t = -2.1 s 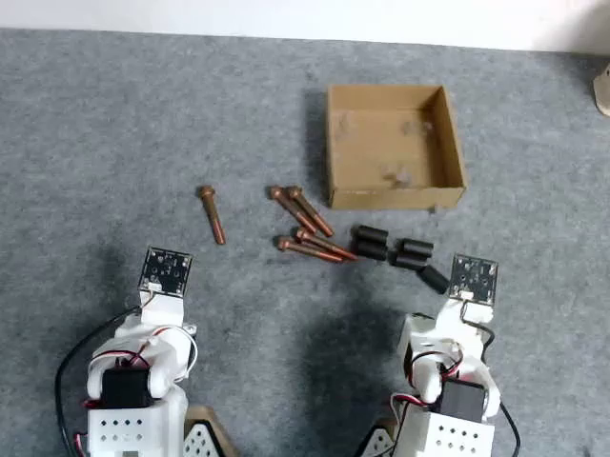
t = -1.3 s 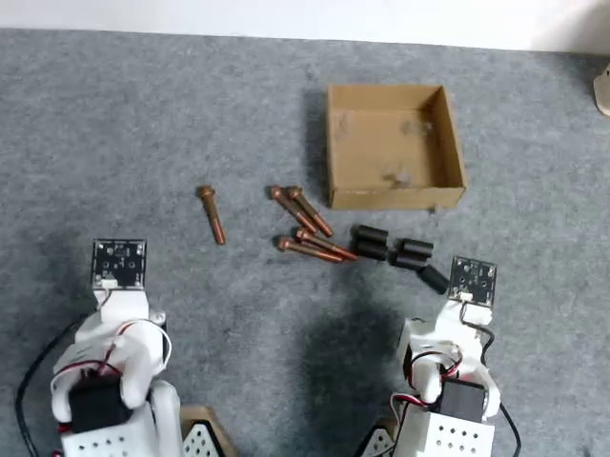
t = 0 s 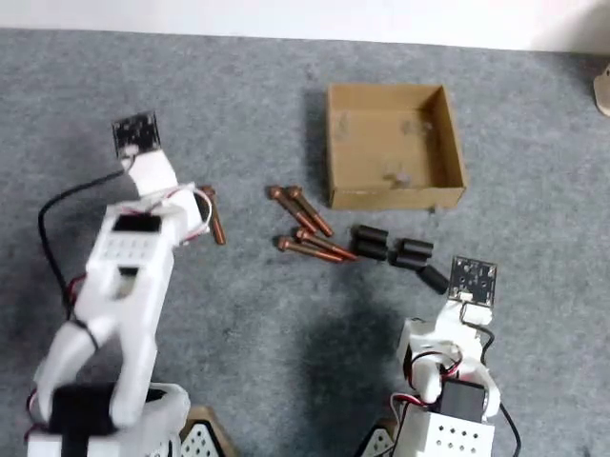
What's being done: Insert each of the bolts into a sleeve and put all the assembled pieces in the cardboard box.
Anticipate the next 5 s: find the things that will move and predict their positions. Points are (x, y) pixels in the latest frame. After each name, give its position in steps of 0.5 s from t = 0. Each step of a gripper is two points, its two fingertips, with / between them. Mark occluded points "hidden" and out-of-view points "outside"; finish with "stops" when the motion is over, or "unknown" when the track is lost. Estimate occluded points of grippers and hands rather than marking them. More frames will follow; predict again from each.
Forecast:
copper bolt: (213, 214) (213, 214) (213, 214) (213, 214) (224, 210) (213, 222) (188, 265) (189, 271) stops
left gripper: (181, 226)/(195, 222) (184, 224)/(222, 212) (189, 234)/(262, 207) (190, 234)/(260, 201) (214, 206)/(229, 203) (204, 215)/(219, 212) (178, 256)/(193, 253) (179, 263)/(193, 260) (181, 267)/(195, 264) stops
right gripper: (429, 324)/(418, 321) (429, 324)/(418, 321) (429, 324)/(418, 321) (429, 324)/(418, 321) (429, 324)/(418, 321) (431, 314)/(421, 311) (441, 265)/(432, 263) (431, 271)/(421, 272) (432, 281)/(422, 289) (429, 269)/(405, 289) (424, 255)/(395, 281)

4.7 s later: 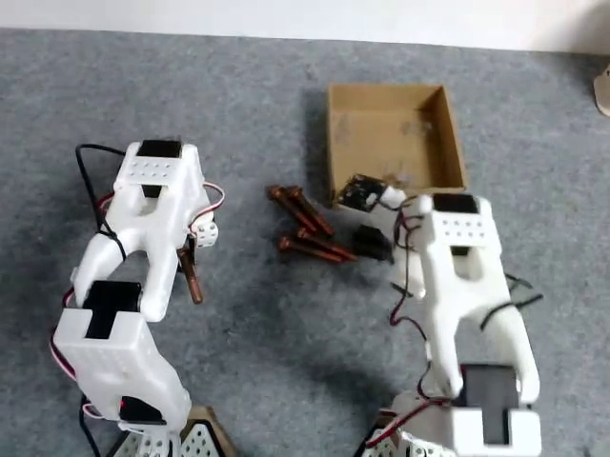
copper bolt: (191, 275) (191, 275) (191, 275) (191, 274) (190, 273) (190, 273) (190, 272) (190, 272) (198, 265) (219, 245) (240, 226)
black sleeve: hidden hidden (410, 260) (410, 260) (410, 259) (409, 258) (409, 257) hidden hidden hidden (393, 259)
black sleeve: hidden hidden hidden hidden hidden hidden (434, 279) hidden hidden hidden (444, 299)
left gripper: (181, 268)/(195, 265) (181, 268)/(195, 265) (181, 268)/(195, 265) (181, 267)/(195, 263) (181, 266)/(195, 262) (180, 266)/(194, 262) (179, 266)/(193, 262) (179, 266)/(193, 262) (188, 256)/(202, 253) (209, 233)/(224, 230) (231, 209)/(246, 208)
right gripper: (426, 259)/(394, 286) (423, 252)/(396, 278) (419, 246)/(397, 269) (425, 242)/(403, 268) (426, 241)/(406, 267) (421, 244)/(405, 267) (416, 248)/(403, 267) (414, 258)/(398, 274) (412, 262)/(392, 274) (407, 257)/(387, 264) (402, 251)/(381, 254)

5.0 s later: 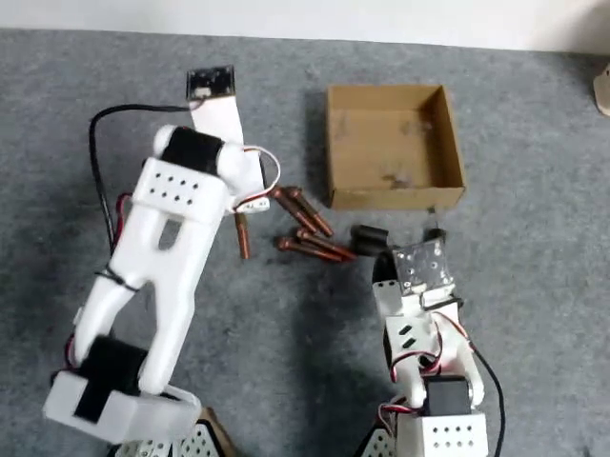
copper bolt: (240, 226) (253, 211) (266, 196) (281, 185) (291, 183) (296, 187) (302, 195) (309, 208) (326, 233) (343, 243) (362, 230)
black sleeve: (393, 259) (370, 253) (346, 248) (332, 238) (327, 236) (319, 243) (316, 246) (319, 246) (331, 243) (343, 251) (362, 239)
left gripper: (231, 209)/(246, 208) (245, 197)/(260, 196) (259, 184)/(274, 184) (276, 175)/(292, 175) (287, 175)/(304, 175) (292, 180)/(309, 181) (296, 188)/(314, 190) (302, 200)/(321, 203) (300, 225)/(329, 228) (246, 249)/(292, 249) (210, 263)/(249, 256)
right gripper: (402, 251)/(381, 254) (379, 245)/(358, 249) (357, 238)/(334, 245) (342, 227)/(319, 238) (336, 224)/(313, 238) (326, 230)/(306, 246) (323, 233)/(304, 250) (328, 232)/(307, 249) (343, 230)/(320, 243) (355, 236)/(332, 245) (373, 228)/(351, 234)

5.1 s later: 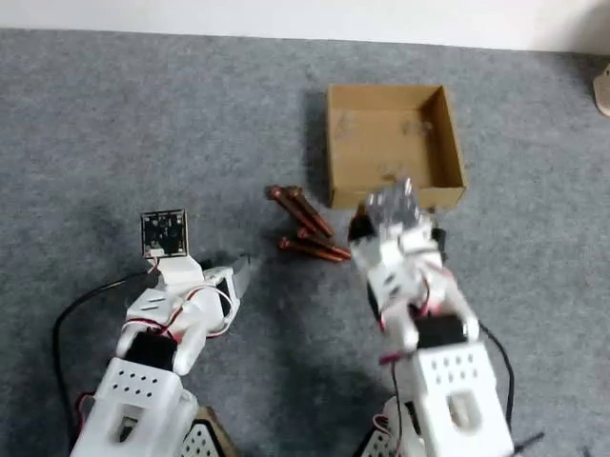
copper bolt: (367, 213) (366, 146) (364, 156) (357, 163) (350, 170) stops
black sleeve: (366, 224) (367, 155) hidden hidden (348, 177) stops
right gripper: (377, 213)/(356, 219) (378, 147)/(356, 152) (381, 157)/(351, 164) (403, 169)/(372, 173) (425, 181)/(393, 183) (439, 201)/(406, 203) (447, 228)/(413, 231) (451, 237)/(418, 240) (452, 236)/(422, 238) (451, 238)/(423, 239) (448, 241)/(424, 242)

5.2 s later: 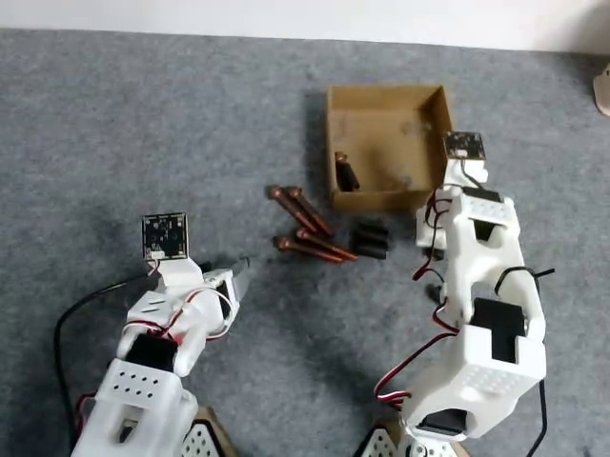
left gripper: (210, 265)/(248, 259) (208, 268)/(246, 262) (205, 268)/(244, 260) (198, 260)/(237, 250) (185, 260)/(222, 248) (189, 271)/(222, 256) (221, 266)/(255, 248) (246, 266)/(278, 244) (271, 268)/(298, 241) (272, 266)/(297, 238) (279, 267)/(299, 240)
right gripper: (446, 243)/(424, 243) (444, 249)/(422, 249) (433, 262)/(411, 262) (424, 267)/(402, 266) (422, 268)/(400, 266) (421, 269)/(399, 268) (421, 269)/(399, 268) (419, 267)/(397, 265) stops

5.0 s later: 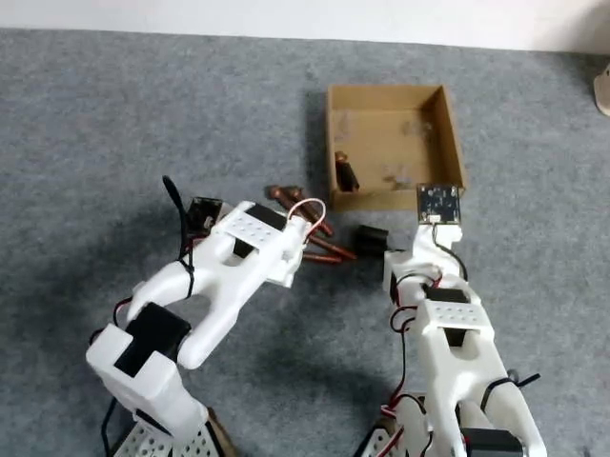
copper bolt: (308, 255) (308, 258) (308, 266) (300, 292) (287, 305) (278, 247) (267, 193) (260, 168) (279, 174) (300, 191) (300, 195)
black sleeve: hidden hidden hidden (408, 263) (388, 258) (366, 243) (357, 240) (354, 234) (338, 234) (323, 239) (323, 239)
left gripper: (279, 267)/(299, 240) (288, 272)/(300, 244) (291, 272)/(296, 255) (282, 294)/(287, 280) (268, 304)/(275, 291) (259, 241)/(269, 230) (251, 186)/(263, 176) (250, 161)/(267, 154) (273, 169)/(293, 164) (296, 188)/(315, 184) (296, 192)/(315, 188)
right gripper: (417, 265)/(395, 262) (417, 265)/(395, 262) (417, 265)/(395, 262) (418, 259)/(396, 257) (399, 249)/(376, 250) (377, 231)/(354, 237) (368, 227)/(345, 234) (365, 221)/(342, 229) (348, 220)/(327, 232) (332, 225)/(313, 240) (332, 225)/(313, 240)

